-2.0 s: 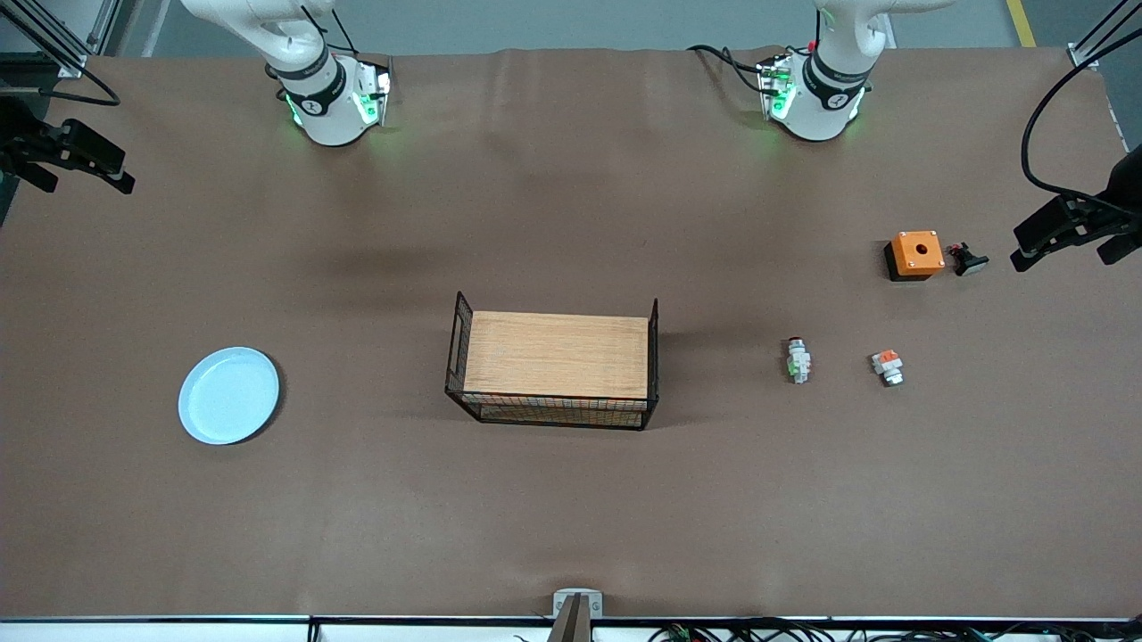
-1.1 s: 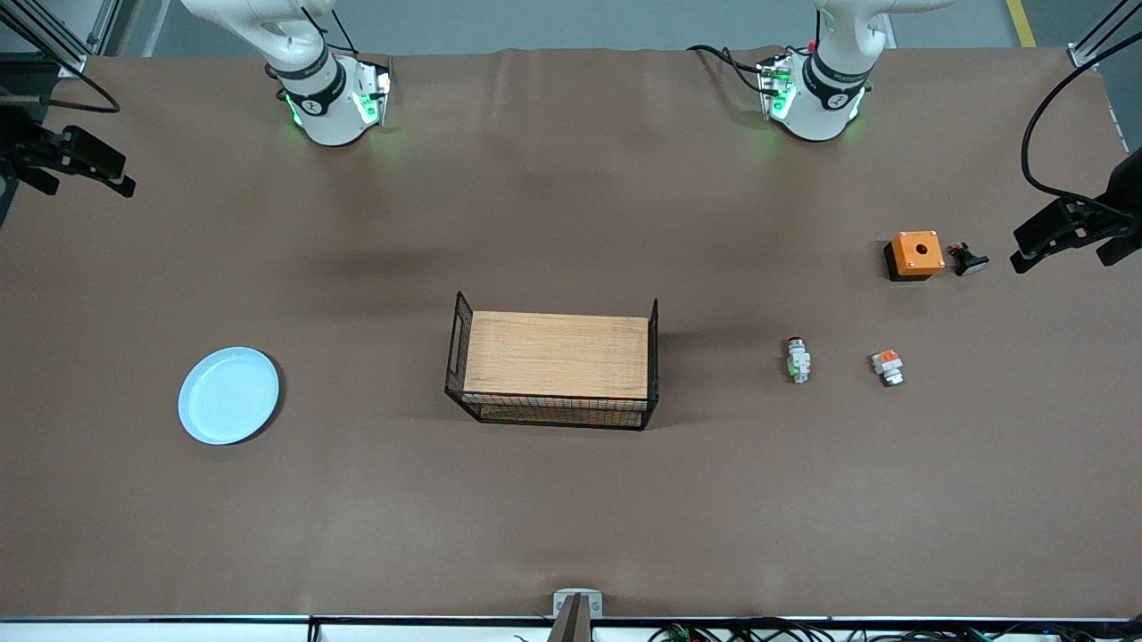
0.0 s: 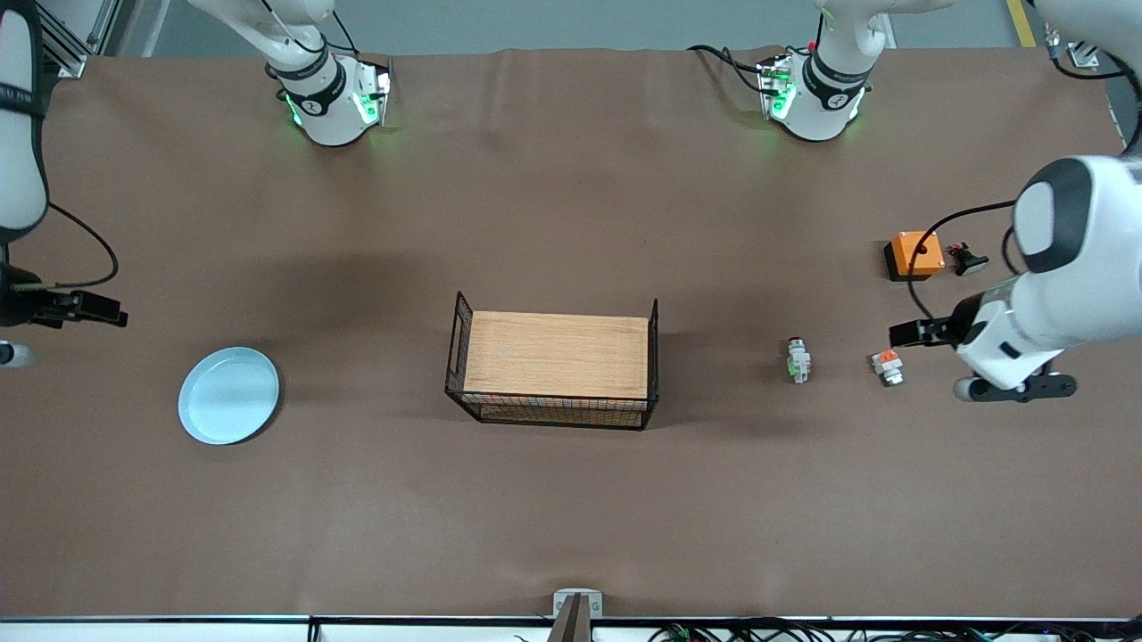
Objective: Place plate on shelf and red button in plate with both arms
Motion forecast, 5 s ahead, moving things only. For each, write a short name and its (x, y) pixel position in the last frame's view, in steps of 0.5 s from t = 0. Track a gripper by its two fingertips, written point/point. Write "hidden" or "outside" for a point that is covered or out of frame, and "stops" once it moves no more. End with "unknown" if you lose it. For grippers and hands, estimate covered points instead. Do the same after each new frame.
red button with white-green body: (798, 360) (798, 360) (798, 360) (798, 360) (798, 360) (798, 360) (797, 363) (807, 369) (823, 371) (838, 362) (858, 350)
robot's left gripper: (894, 342)/(951, 339) (837, 354)/(888, 353) (807, 361)/(855, 361) (784, 365)/(830, 364) (776, 367)/(821, 365) (777, 368)/(811, 366) (786, 369)/(802, 368) (798, 377)/(814, 376) (813, 377)/(829, 376) (826, 369)/(844, 368) (846, 359)/(865, 358)
robot's right gripper: (63, 323)/(122, 322) (95, 371)/(149, 370) (150, 389)/(199, 388) (159, 395)/(206, 394) (157, 398)/(205, 395) (160, 397)/(207, 395) (172, 398)/(204, 395) (183, 398)/(186, 397) stops

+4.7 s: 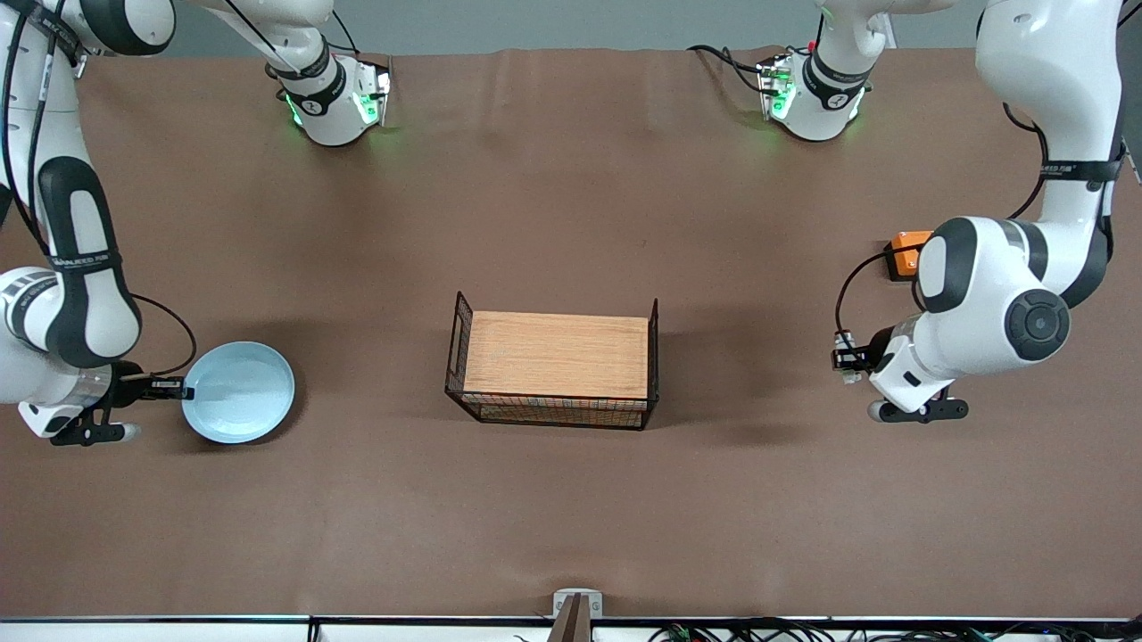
light blue plate: (237, 392) (244, 387) (258, 365) (273, 341) (367, 295) (496, 282) (543, 296) (575, 312) (583, 327) (580, 335) (578, 343)
red button with white-green body: (848, 357) (868, 343) (849, 326) (828, 309) (815, 304) stops
robot's left gripper: (835, 366)/(853, 365) (854, 353)/(873, 350) (864, 339)/(884, 334) (819, 322)/(838, 313) (802, 318)/(820, 307) stops
robot's right gripper: (187, 393)/(189, 393) (197, 389)/(198, 388) (202, 372)/(203, 372) (224, 340)/(225, 340) (309, 291)/(310, 291) (440, 279)/(441, 279) (500, 296)/(501, 296) (520, 307)/(521, 307) (528, 322)/(530, 322) (526, 331)/(527, 331) (525, 337)/(526, 337)

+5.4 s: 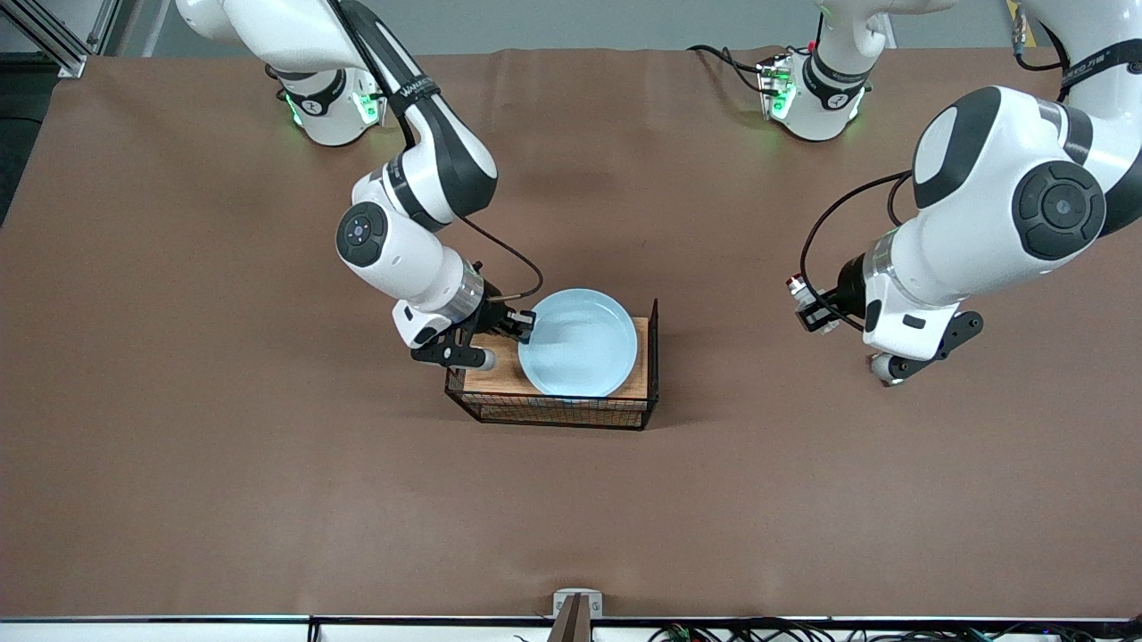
red button with white-green body: (812, 303) (812, 303) (810, 303) (810, 303) (800, 300) (760, 297) (697, 307) (634, 316) (589, 325) (583, 333) (578, 340)
robot's left gripper: (802, 318)/(820, 307) (802, 318)/(820, 308) (801, 318)/(820, 308) (801, 318)/(819, 308) (800, 318)/(818, 307) (752, 301)/(769, 287) (670, 297)/(682, 279) (614, 326)/(616, 305) (590, 337)/(590, 317) (584, 353)/(584, 335) (582, 357)/(582, 335)
robot's right gripper: (525, 338)/(526, 338) (524, 342)/(529, 343) (511, 343)/(545, 345) (509, 342)/(557, 344) (505, 326)/(557, 331) (407, 341)/(461, 349) (263, 323)/(325, 326) (172, 290)/(238, 293) (107, 267)/(174, 272) (103, 269)/(172, 274) (77, 245)/(150, 251)

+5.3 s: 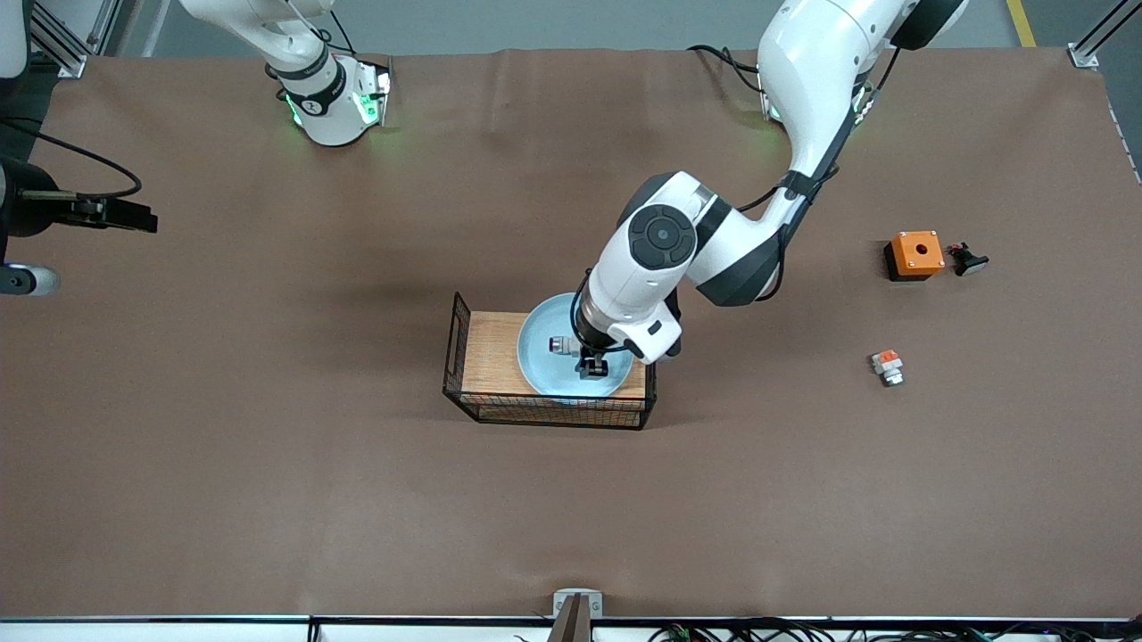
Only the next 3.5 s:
robot's left gripper: (580, 368)/(579, 332) (588, 369)/(587, 313) (672, 321)/(677, 261) (818, 272)/(843, 211) (924, 255)/(965, 204) (970, 230)/(1027, 197) (969, 261)/(1027, 237) (975, 266)/(1036, 244)
robot's right gripper: (81, 216)/(153, 222) (74, 199)/(146, 205) (56, 207)/(128, 215) (44, 218)/(117, 226) (49, 219)/(123, 225) (53, 220)/(125, 223) (46, 221)/(118, 221) (37, 219)/(112, 220)

